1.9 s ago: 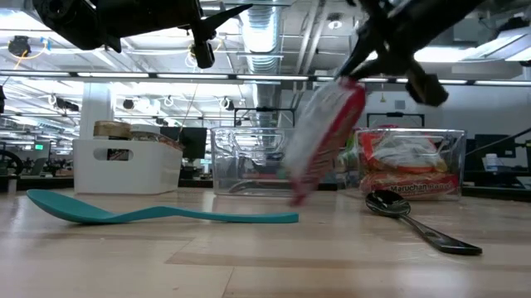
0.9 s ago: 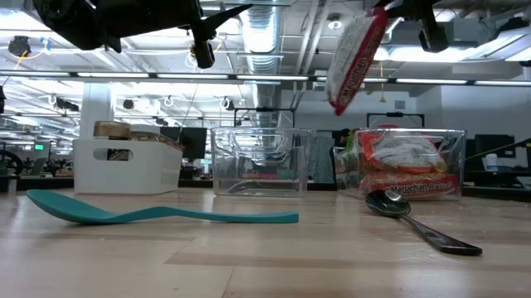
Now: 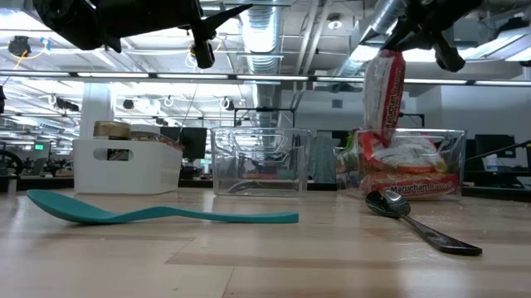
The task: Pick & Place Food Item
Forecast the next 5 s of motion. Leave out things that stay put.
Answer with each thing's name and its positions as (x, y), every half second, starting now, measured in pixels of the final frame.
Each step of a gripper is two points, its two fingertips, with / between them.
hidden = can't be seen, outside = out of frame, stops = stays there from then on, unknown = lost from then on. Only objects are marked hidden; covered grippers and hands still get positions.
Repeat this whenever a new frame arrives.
red and white ramen packet: (385, 98) (383, 98) (386, 106) (390, 120) (400, 128) (414, 132) (415, 138) (412, 140) stops
robot's right gripper: (377, 58)/(377, 58) (378, 62)/(378, 62) (376, 60)/(376, 60) (389, 78)/(389, 78) (411, 97)/(411, 97) (432, 108)/(432, 108) (423, 121)/(423, 121) (418, 121)/(418, 121) (418, 121)/(427, 123) (421, 113)/(432, 116) (426, 107)/(437, 111)

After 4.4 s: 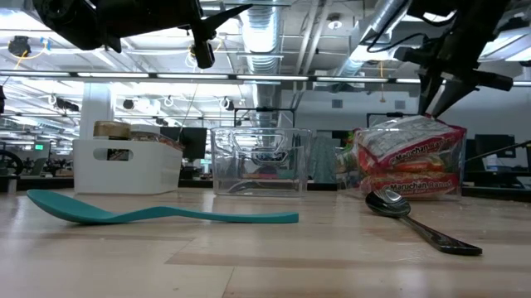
robot's right gripper: (420, 114)/(430, 117) (424, 110)/(437, 114) (432, 104)/(433, 104) (441, 121)/(441, 121) (438, 114)/(438, 114) (425, 120)/(425, 120) (425, 127)/(425, 127) (423, 119)/(423, 119) (419, 70)/(419, 70) (457, 45)/(457, 45) (498, 88)/(498, 88)

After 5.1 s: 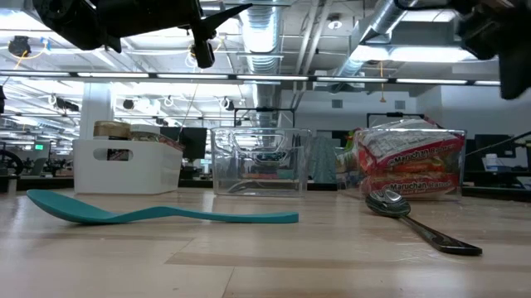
robot's left gripper: (250, 2)/outside outside outside outside outside outside (189, 112)/(181, 93) (189, 116)/(186, 98) (183, 157)/(178, 149) (178, 179)/(172, 175) (178, 210)/(172, 213)
robot's right gripper: (509, 98)/(509, 98) outside outside (504, 128)/(504, 128) (493, 125)/(493, 125) (492, 125)/(492, 125) (482, 126)/(482, 126) (474, 123)/(474, 123) (469, 121)/(469, 121) stops

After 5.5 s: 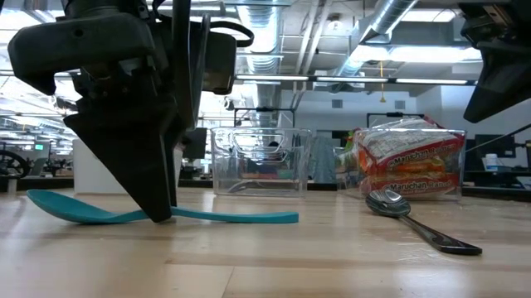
teal serving spoon: (148, 212) (160, 210) (156, 209) (160, 182) (177, 46) hidden hidden (251, 51) (260, 100) (265, 156) (266, 176)
robot's left gripper: (165, 213)/(158, 217) (164, 214)/(162, 216) (164, 215)/(163, 215) (164, 215)/(163, 215) (191, 91)/(191, 87) outside outside (250, 18)/(252, 16) (270, 95)/(272, 94) (267, 151)/(269, 150) (264, 167)/(267, 167)

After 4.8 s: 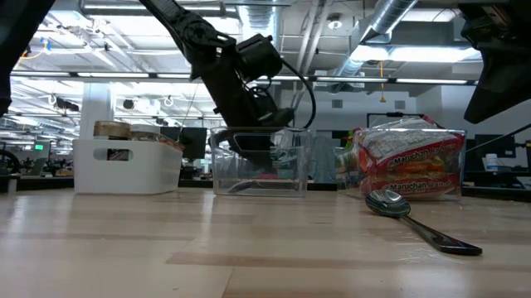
teal serving spoon: (265, 172) (267, 181) (268, 187) stops
robot's left gripper: (265, 166)/(268, 166) (263, 167)/(268, 167) (268, 122)/(273, 120) outside outside outside (61, 130)/(49, 125) (97, 89)/(88, 81) (98, 85)/(89, 77) (102, 80)/(92, 72) (113, 66)/(103, 56)
robot's right gripper: (468, 121)/(468, 121) (468, 121)/(468, 121) (468, 121)/(468, 121) (473, 122)/(473, 122) (514, 128)/(514, 128) outside outside outside outside outside outside

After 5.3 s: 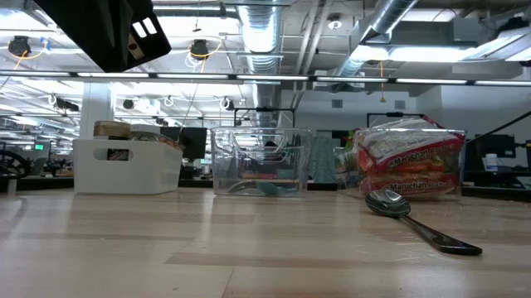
robot's left gripper: (114, 64)/(105, 54) (114, 64)/(105, 53) (117, 58)/(108, 47) (119, 58)/(110, 47) (119, 58)/(110, 47) (118, 58)/(109, 47) (118, 58)/(109, 47) (124, 54)/(116, 42) outside outside outside

